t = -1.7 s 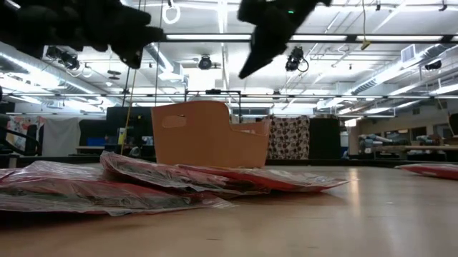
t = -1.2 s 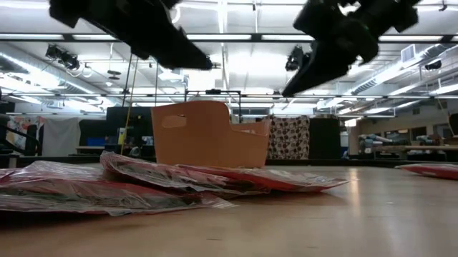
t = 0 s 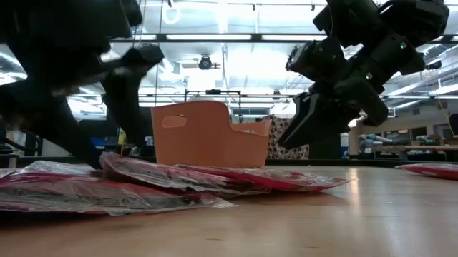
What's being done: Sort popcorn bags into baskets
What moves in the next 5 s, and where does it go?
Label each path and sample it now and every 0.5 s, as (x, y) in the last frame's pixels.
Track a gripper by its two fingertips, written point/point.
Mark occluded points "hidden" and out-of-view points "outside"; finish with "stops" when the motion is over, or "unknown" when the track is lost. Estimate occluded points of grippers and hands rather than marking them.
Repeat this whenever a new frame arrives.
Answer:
red popcorn bag: (177, 176) (172, 145) (184, 73) (214, 89) hidden hidden hidden hidden hidden hidden hidden
red popcorn bag: (102, 191) (102, 189) (102, 189) (102, 189) (102, 189) (102, 189) (102, 189) (107, 189) (119, 189) (149, 186) (162, 177)
robot's left gripper: (142, 150)/(106, 173) (122, 158)/(120, 159) (199, 8)/(199, 7) (207, 80)/(208, 79) (210, 91)/(218, 88) (214, 55)/(209, 48) (126, 75)/(93, 73) (86, 151)/(33, 164) (68, 185)/(12, 207) (90, 175)/(63, 190) (92, 179)/(91, 180)
robot's right gripper: (284, 147)/(279, 144) (300, 131)/(293, 128) (322, 106)/(316, 106) (330, 105)/(323, 104) (329, 101)/(322, 101) (331, 101)/(323, 100) (330, 98)/(322, 98) stops

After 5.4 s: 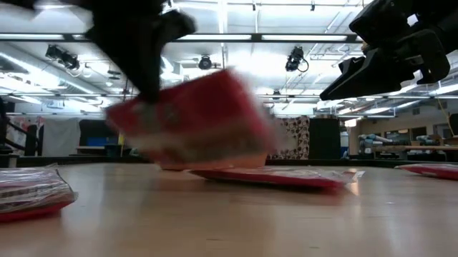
red popcorn bag: (197, 121) (223, 74) (209, 119) hidden hidden hidden hidden hidden hidden hidden hidden
red popcorn bag: (30, 194) (30, 194) (30, 194) (30, 194) (30, 194) (30, 194) (26, 194) (23, 193) (74, 158) (206, 75) (233, 86)
robot's left gripper: (156, 105)/(156, 105) (228, 37)/(228, 37) (199, 107)/(200, 107) (214, 90)/(215, 84) (99, 119)/(74, 112) (90, 158)/(59, 144) (40, 195)/outside (27, 201)/outside (83, 140)/(82, 140) (220, 43)/(220, 43) (228, 72)/(228, 72)

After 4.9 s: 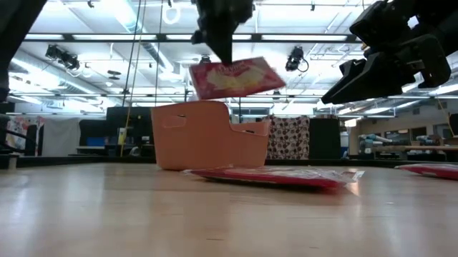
red popcorn bag: (236, 79) (220, 114) (215, 135) (216, 139) hidden hidden hidden hidden hidden hidden hidden
red popcorn bag: (274, 177) (274, 177) (274, 177) (274, 177) (274, 177) (274, 177) (269, 168) (264, 107) (245, 84) (216, 106) (212, 117)
robot's left gripper: (231, 66)/(231, 66) (216, 94)/(216, 94) (210, 97)/(215, 96) (248, 102)/(246, 103) (251, 149)/(243, 162) (250, 168)/(242, 183) (238, 183)/(236, 186) (253, 81)/(253, 81) (235, 54)/(235, 54) (211, 94)/(211, 94) (210, 99)/(216, 100)

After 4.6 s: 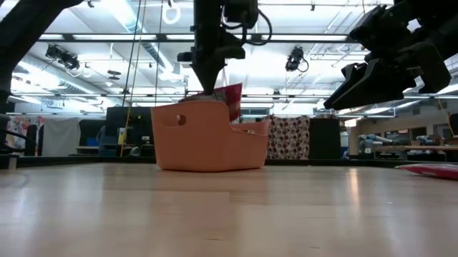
red popcorn bag: (210, 110) (213, 119) (215, 127) (217, 136) (217, 136) (217, 136) (217, 136) (217, 136) (217, 136) (217, 136) hidden
red popcorn bag: (436, 171) (436, 171) (436, 171) (436, 171) (372, 172) (308, 173) (234, 173) (203, 173) (203, 173) (203, 171) (258, 109)
robot's left gripper: (210, 96)/(210, 96) (210, 97)/(217, 97) (240, 75)/(241, 74) (258, 105)/(258, 106) (269, 114)/(266, 116) (242, 112)/(235, 113) (209, 111)/(199, 112) (182, 160)/(162, 172) (167, 171)/(154, 193) (150, 188)/(149, 189) (213, 81)/(213, 81)
robot's right gripper: (333, 107)/(325, 106) (333, 107)/(325, 106) (351, 119)/(341, 119) (365, 131)/(359, 131) (440, 148)/(432, 143) (367, 163)/(360, 160) (344, 109)/(338, 109) (339, 129)/(335, 125) (328, 127)/(324, 123) (326, 125)/(322, 122) (335, 113)/(331, 110)

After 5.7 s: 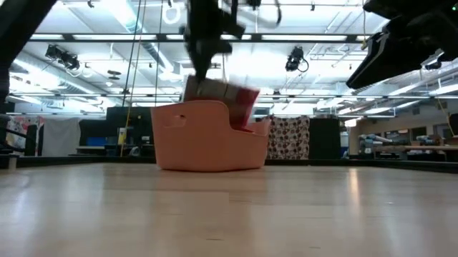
red popcorn bag: (219, 103) (206, 131) stops
robot's left gripper: (203, 80)/(203, 80) (192, 105)/(194, 107) (204, 85)/(207, 86) (192, 72)/(195, 71) (174, 70)/(178, 67) (161, 60)/(162, 53) (140, 65)/(140, 58) (128, 61)/(126, 55) stops
robot's right gripper: (353, 87)/(349, 86) (354, 92)/(351, 90) (365, 92)/(361, 92) (364, 75)/(362, 77) (372, 58)/(371, 59) (382, 37)/(380, 38) (390, 33)/(388, 34) (389, 31)/(388, 32) (378, 40)/(376, 41) stops

